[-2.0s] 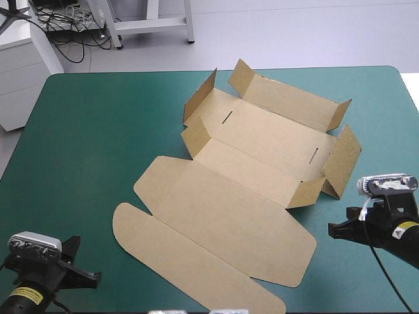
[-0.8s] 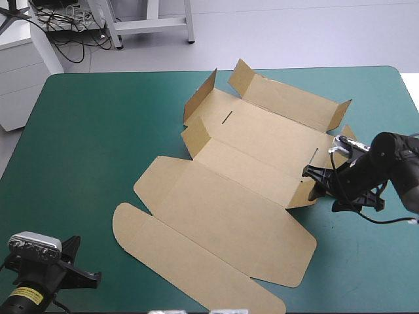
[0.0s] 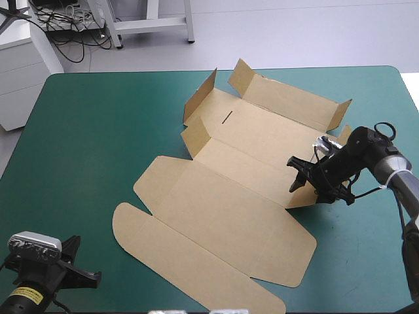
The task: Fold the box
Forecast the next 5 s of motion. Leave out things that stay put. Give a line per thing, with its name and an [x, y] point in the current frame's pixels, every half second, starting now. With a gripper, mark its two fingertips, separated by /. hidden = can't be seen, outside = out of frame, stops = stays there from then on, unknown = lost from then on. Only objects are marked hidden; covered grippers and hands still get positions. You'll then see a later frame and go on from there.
brown cardboard box: [238, 186] [239, 187] [249, 191] [273, 193] [212, 191] [199, 218] stops
right gripper: [291, 191]/[317, 202] [297, 196]/[302, 197] [309, 187]/[313, 188] [324, 163]/[327, 162] [239, 133]/[240, 130] [205, 149]/[205, 145] [210, 148]/[211, 137] [266, 101]/[278, 79] [312, 147]/[321, 131] [357, 193]/[365, 183] [360, 222]/[364, 215]

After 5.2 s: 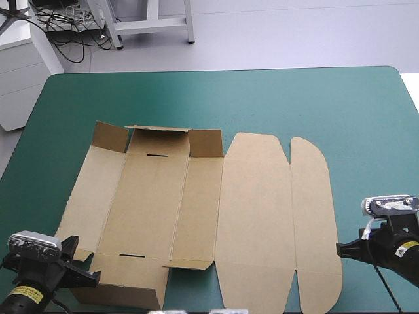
left gripper: [73, 236]/[78, 237] [77, 197]/[81, 199] [87, 157]/[91, 159] [51, 163]/[53, 166] [27, 176]/[27, 180] [41, 177]/[41, 181] [63, 197]/[51, 204] [77, 209]/[59, 221] [88, 210]/[69, 225] [110, 206]/[84, 218] [108, 209]/[93, 217]
right gripper: [359, 234]/[361, 230] [359, 234]/[361, 229] [359, 232]/[361, 227] [359, 231]/[361, 227] [359, 231]/[361, 226] [354, 231]/[356, 226] [351, 230]/[353, 226] stops

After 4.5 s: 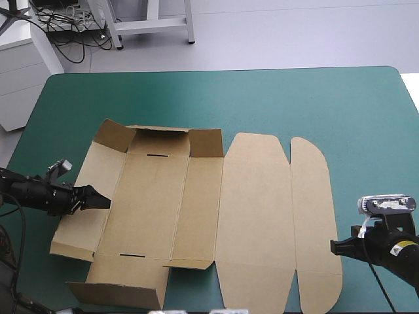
brown cardboard box: [201, 217] [205, 217] [209, 218] [217, 211] [227, 203] [239, 201] [252, 201] [253, 191] [254, 197] [265, 201] [271, 204]
left gripper: [110, 205]/[84, 218] [108, 209]/[93, 217] [106, 213]/[101, 216] [126, 178]/[123, 179] [149, 135]/[147, 134] [188, 115]/[187, 112] [231, 106]/[230, 104] [231, 103]/[231, 100] [237, 114]/[237, 112] [247, 123]/[247, 120] [254, 129]/[254, 126]
right gripper: [351, 231]/[353, 226] [351, 231]/[353, 227] [351, 232]/[353, 227] [348, 231]/[350, 226] [345, 230]/[347, 226] [344, 231]/[346, 227] [344, 233]/[346, 228] [344, 233]/[346, 228] [348, 226]/[350, 221] [371, 199]/[373, 192] [378, 186]/[380, 178]

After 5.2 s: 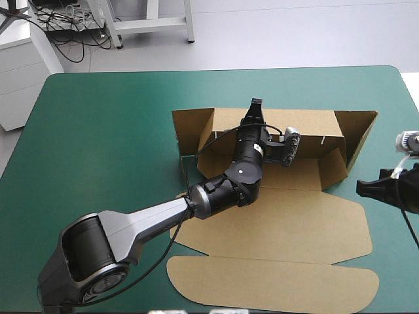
right gripper: [379, 179]/[381, 170] [371, 143]/[380, 139] [362, 107]/[379, 108] [357, 93]/[379, 98] [354, 103]/[380, 110] [354, 109]/[379, 116] [351, 124]/[373, 127] [347, 144]/[362, 142] [343, 165]/[352, 156] [335, 168]/[343, 158] [325, 163]/[335, 154]

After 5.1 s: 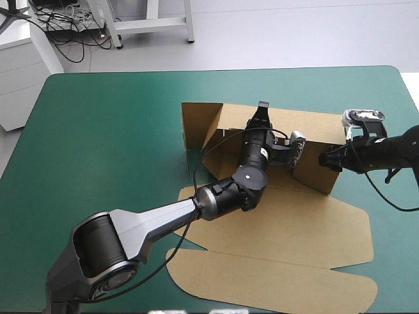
brown cardboard box: [270, 205] [270, 205] [269, 204] [269, 203] [269, 203] [267, 198] [269, 190] [269, 186] [263, 195] [254, 210] [246, 208]
left gripper: [262, 130]/[262, 127] [262, 130]/[262, 127] [263, 129]/[263, 127] [265, 130]/[265, 125] [266, 132]/[267, 123] [272, 144]/[276, 119] [285, 158]/[290, 129] [261, 140]/[264, 109] [196, 123]/[200, 102] [114, 107]/[118, 102] [85, 104]/[89, 106]
right gripper: [322, 162]/[333, 152] [320, 161]/[330, 152] [321, 159]/[328, 153] [323, 158]/[326, 155] [324, 159]/[327, 156] [320, 155]/[323, 152] [315, 136]/[318, 133] [319, 123]/[323, 121] [311, 128]/[314, 126] [297, 140]/[300, 139] [289, 142]/[293, 141]

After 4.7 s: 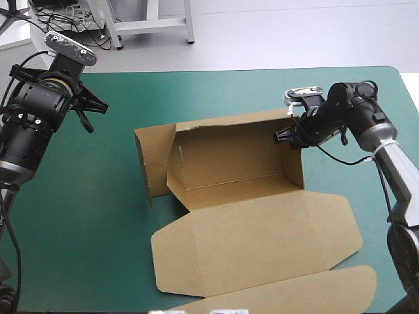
brown cardboard box: [250, 217] [242, 200] [241, 197] [241, 196] [242, 198] [240, 198] [219, 169] [218, 159] [212, 158] [209, 163] [207, 167]
left gripper: [76, 100]/[80, 102] [92, 107]/[96, 109] [95, 110]/[99, 112] [96, 113]/[100, 115] [86, 120]/[90, 122] [69, 126]/[73, 128] [48, 125]/[49, 128] [52, 122]/[52, 126] [103, 101]/[103, 104] [117, 97]/[117, 101] [132, 94]/[132, 98]
right gripper: [290, 146]/[293, 145] [288, 139]/[292, 138] [287, 130]/[297, 129] [283, 128]/[305, 126] [283, 137]/[296, 135] [282, 141]/[287, 140] [278, 114]/[282, 112] [282, 104]/[286, 103] [276, 102]/[280, 100] [266, 105]/[270, 103] [257, 107]/[260, 105]

